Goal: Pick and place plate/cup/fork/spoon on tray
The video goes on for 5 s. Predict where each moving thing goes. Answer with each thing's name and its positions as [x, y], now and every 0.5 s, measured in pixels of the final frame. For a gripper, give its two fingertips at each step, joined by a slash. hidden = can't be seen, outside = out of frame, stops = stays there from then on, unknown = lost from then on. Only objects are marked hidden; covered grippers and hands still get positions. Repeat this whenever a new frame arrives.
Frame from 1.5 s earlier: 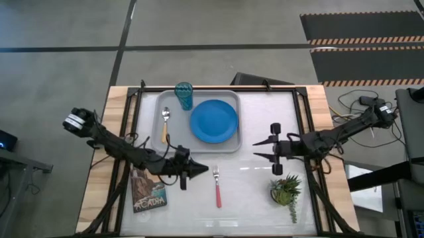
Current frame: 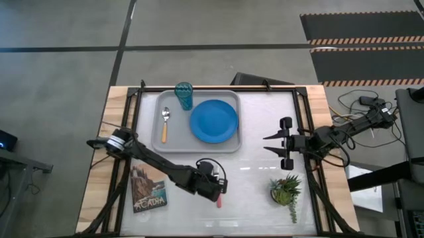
robot's left gripper: [216, 182]/[216, 182] [214, 182]/[216, 183] [210, 180]/[217, 183] [212, 181]/[218, 184] [203, 174]/[210, 177] [219, 175]/[222, 177] [233, 181]/[233, 181] [219, 186]/[219, 186] [214, 186]/[219, 187] [211, 180]/[219, 183] [211, 182]/[212, 182]

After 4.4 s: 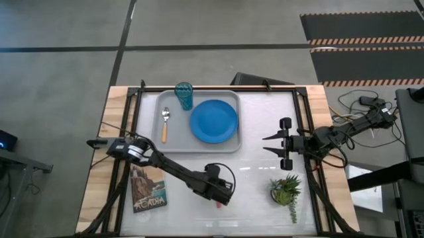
fork with pink handle: [217, 186] [212, 185] [206, 184] hidden hidden hidden hidden hidden hidden hidden [178, 126]
robot's left gripper: [212, 180]/[220, 183] [211, 181]/[214, 183] [210, 181]/[211, 181] [198, 157]/[199, 157] [179, 131]/[179, 131] [180, 132]/[180, 132] [173, 127]/[174, 133] [172, 129]/[173, 136] [172, 130]/[173, 134] [174, 130]/[174, 131] [178, 125]/[179, 126]

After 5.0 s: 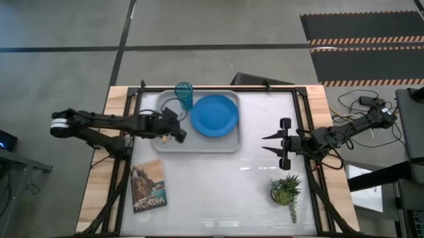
fork with pink handle: [178, 126] [179, 127] [181, 129] [182, 130] [182, 130] [182, 130] [182, 130] [181, 130] [186, 128] [194, 128] [196, 132]
robot's left gripper: [178, 125]/[179, 125] [180, 129]/[181, 129] [175, 128]/[177, 128] [181, 129]/[182, 129] [179, 134]/[180, 135] [175, 133]/[181, 136] [177, 136]/[181, 137] [179, 134]/[180, 135] [189, 133]/[189, 133] [195, 135]/[195, 135] [196, 137]/[196, 138]
robot's right gripper: [262, 146]/[262, 139] [262, 146]/[262, 139] [262, 146]/[262, 139] [262, 146]/[262, 139] [262, 146]/[262, 139] [262, 146]/[262, 139] [262, 146]/[262, 139] [262, 146]/[262, 139] [262, 147]/[262, 140] [247, 148]/[247, 139] [213, 138]/[214, 127]

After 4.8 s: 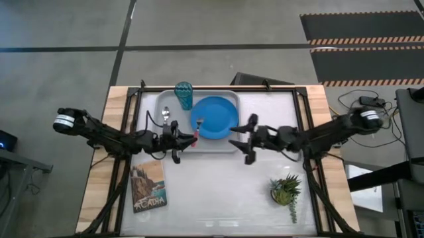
fork with pink handle: [197, 132] [194, 131] [192, 130] [193, 123] [191, 120] [179, 126] [177, 128] [175, 132] stops
robot's left gripper: [197, 137]/[197, 138] [195, 136]/[195, 137] [193, 136]/[193, 137] [187, 130]/[188, 136] [169, 113]/[172, 121] [164, 112]/[167, 119] [165, 112]/[167, 120] [164, 112]/[167, 120] [172, 120]/[175, 126] [172, 136]/[172, 136] [171, 134]/[171, 134]
robot's right gripper: [228, 139]/[230, 129] [195, 133]/[197, 124] [187, 130]/[188, 129] [188, 115]/[188, 115] [190, 120]/[191, 120] [175, 128]/[176, 127] [175, 128]/[176, 127] [173, 130]/[177, 128] [196, 137]/[198, 134] [221, 142]/[221, 142] [237, 141]/[237, 141]

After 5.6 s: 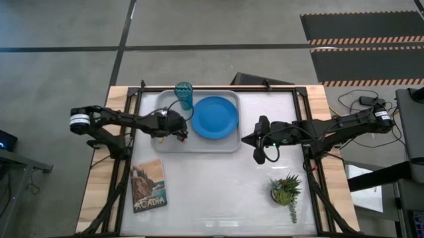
robot's left gripper: [175, 125]/[175, 125] [186, 128]/[186, 128] [184, 135]/[184, 135] [174, 138]/[174, 138] [180, 134]/[180, 134] [182, 141]/[182, 141] [175, 141]/[175, 141] [174, 141]/[174, 141] [175, 142]/[175, 142] [176, 144]/[176, 144] [177, 146]/[177, 146]
robot's right gripper: [241, 140]/[241, 140] [241, 141]/[241, 141] [241, 141]/[241, 141] [241, 142]/[241, 142] [241, 144]/[241, 144] [242, 151]/[242, 151] [253, 146]/[253, 146] [268, 144]/[268, 144] [275, 146]/[275, 146] [273, 150]/[273, 149] [273, 150]/[273, 150]

